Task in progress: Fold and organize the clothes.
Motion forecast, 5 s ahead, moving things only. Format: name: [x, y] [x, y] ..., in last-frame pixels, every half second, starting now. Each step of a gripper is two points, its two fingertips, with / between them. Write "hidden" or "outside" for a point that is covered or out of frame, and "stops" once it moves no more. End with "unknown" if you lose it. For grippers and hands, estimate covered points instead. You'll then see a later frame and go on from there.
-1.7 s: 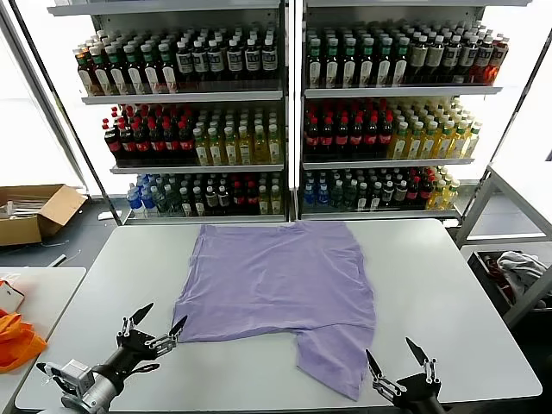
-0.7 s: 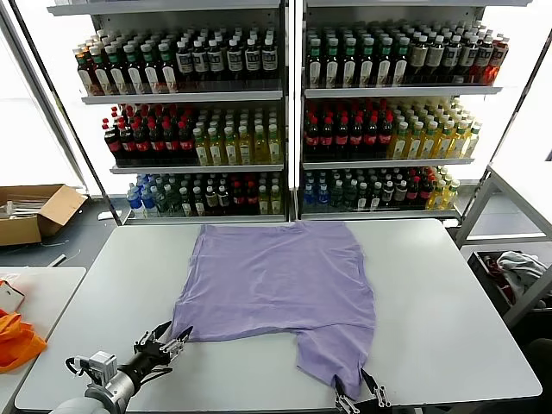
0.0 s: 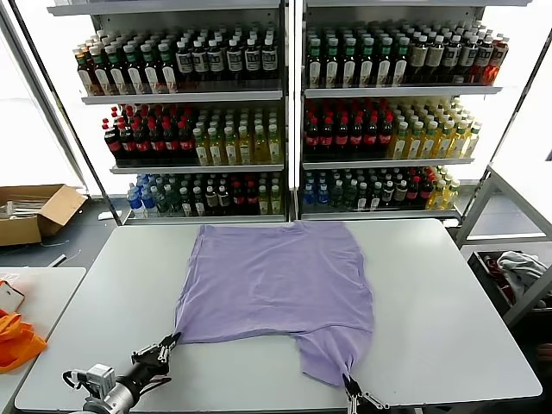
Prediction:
purple t-shirt: [283, 291] [281, 300] [279, 309] [278, 304] [278, 295] [278, 287] [278, 285] [278, 285] [275, 300] [272, 314] [271, 323]
robot's left gripper: [179, 332]/[181, 333] [174, 337]/[176, 338] [165, 348]/[167, 348] [175, 320]/[177, 321] [177, 294]/[179, 295] [162, 286]/[175, 289] [156, 309]/[185, 314] [172, 313]/[189, 314] [180, 319]/[182, 319] [173, 352]/[174, 352] [155, 362]/[164, 363]
robot's right gripper: [348, 375]/[345, 376] [363, 386]/[360, 387] [366, 368]/[364, 369] [373, 318]/[370, 319] [358, 281]/[355, 282] [373, 279]/[352, 282] [394, 319]/[363, 321] [369, 326]/[358, 326] [359, 331]/[357, 332] [364, 364]/[362, 364] [375, 358]/[364, 361]

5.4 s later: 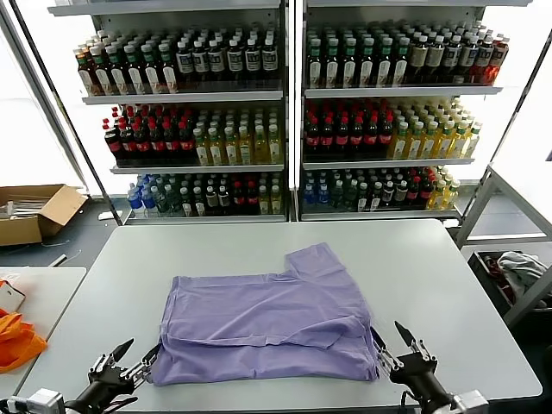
purple t-shirt: [271, 323] [271, 323] [271, 323] [271, 323] [271, 323] [270, 325] [269, 329] [268, 336] [269, 345] stops
robot's left gripper: [137, 335]/[163, 339] [164, 292]/[192, 302] [173, 272]/[198, 279] [174, 276]/[195, 282] [186, 283]/[192, 285] [192, 279]/[193, 280] [190, 281]/[191, 282] [176, 303]/[178, 304] [162, 323]/[172, 328] [146, 320]/[177, 328] [152, 336]/[179, 335]
robot's right gripper: [393, 308]/[365, 314] [356, 253]/[328, 261] [339, 241]/[314, 247] [326, 250]/[308, 254] [316, 253]/[312, 253] [312, 239]/[310, 239] [320, 253]/[318, 253] [340, 299]/[338, 300] [366, 324]/[355, 327] [429, 307]/[392, 311] [453, 316]/[412, 318]

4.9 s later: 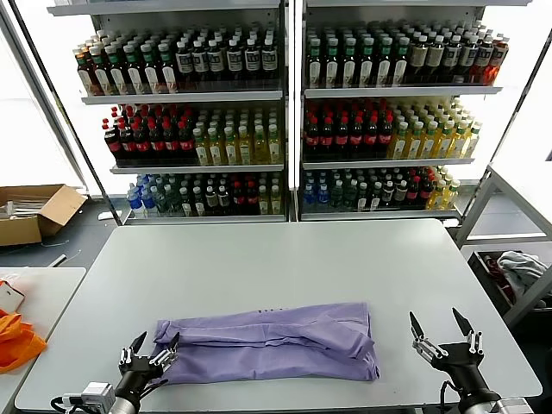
purple t-shirt: [269, 345] [273, 345] [244, 341] [199, 334] [203, 333] [221, 335] [234, 336] stops
robot's left gripper: [149, 333]/[180, 332] [169, 347]/[179, 346] [160, 333]/[162, 333] [84, 303]/[87, 303] [146, 289]/[148, 290] [225, 313]/[227, 314] [253, 315]/[256, 316] [256, 311]/[275, 317] [211, 305]/[243, 313] [163, 309]/[195, 312] [176, 318]/[203, 320]
robot's right gripper: [452, 314]/[411, 317] [455, 313]/[414, 316] [454, 313]/[412, 316] [449, 314]/[408, 317] [454, 315]/[411, 317] [445, 327]/[404, 329] [436, 335]/[395, 337] [429, 335]/[389, 338] [425, 334]/[386, 338] stops

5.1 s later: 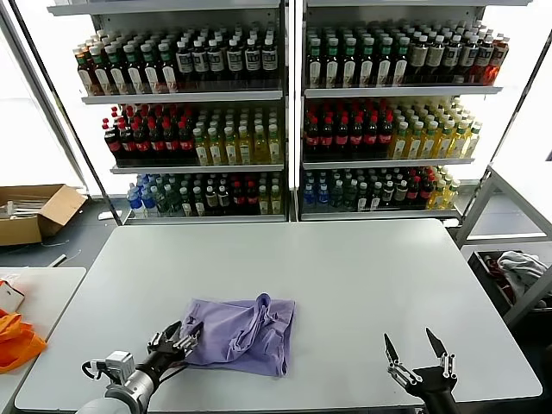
purple t-shirt: [237, 336] [243, 336] [191, 326] [109, 316] [141, 317] [216, 322] [248, 321] [248, 320] [250, 322] [260, 326] [289, 328]
robot's left gripper: [181, 321]/[205, 323] [199, 327]/[204, 328] [149, 315]/[152, 314] [49, 292]/[52, 292] [147, 302]/[150, 301] [266, 309]/[269, 309] [283, 291]/[299, 286] [246, 283]/[268, 276] [238, 285]/[261, 278] [229, 283]/[251, 275] [223, 283]/[246, 276]
robot's right gripper: [423, 332]/[384, 337] [422, 332]/[383, 337] [418, 329]/[379, 335] [414, 329]/[375, 335] [421, 331]/[381, 336] [415, 334]/[375, 340] [375, 330]/[340, 333] [309, 323]/[279, 323] [289, 323]/[277, 323] [300, 328]/[297, 329] [342, 328]/[335, 329]

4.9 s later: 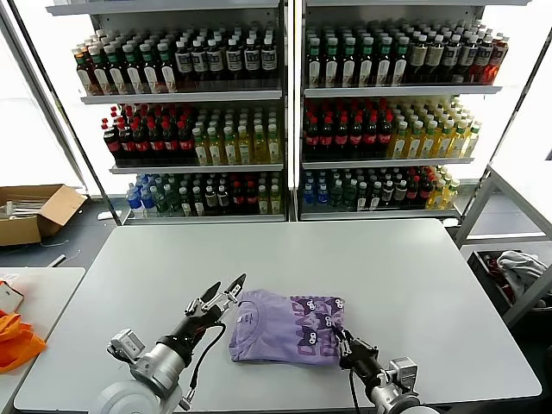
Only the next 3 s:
robot's left gripper: [223, 282]/[245, 275] [222, 284]/[246, 278] [210, 281]/[236, 275] [210, 285]/[235, 278] [206, 281]/[231, 275] [192, 280]/[219, 275] [183, 280]/[211, 276]
robot's right gripper: [333, 330]/[330, 331] [367, 309]/[343, 313] [309, 295]/[274, 307] [294, 313]/[262, 324] [327, 279]/[291, 288] [401, 286]/[362, 290] [432, 305]/[391, 306]

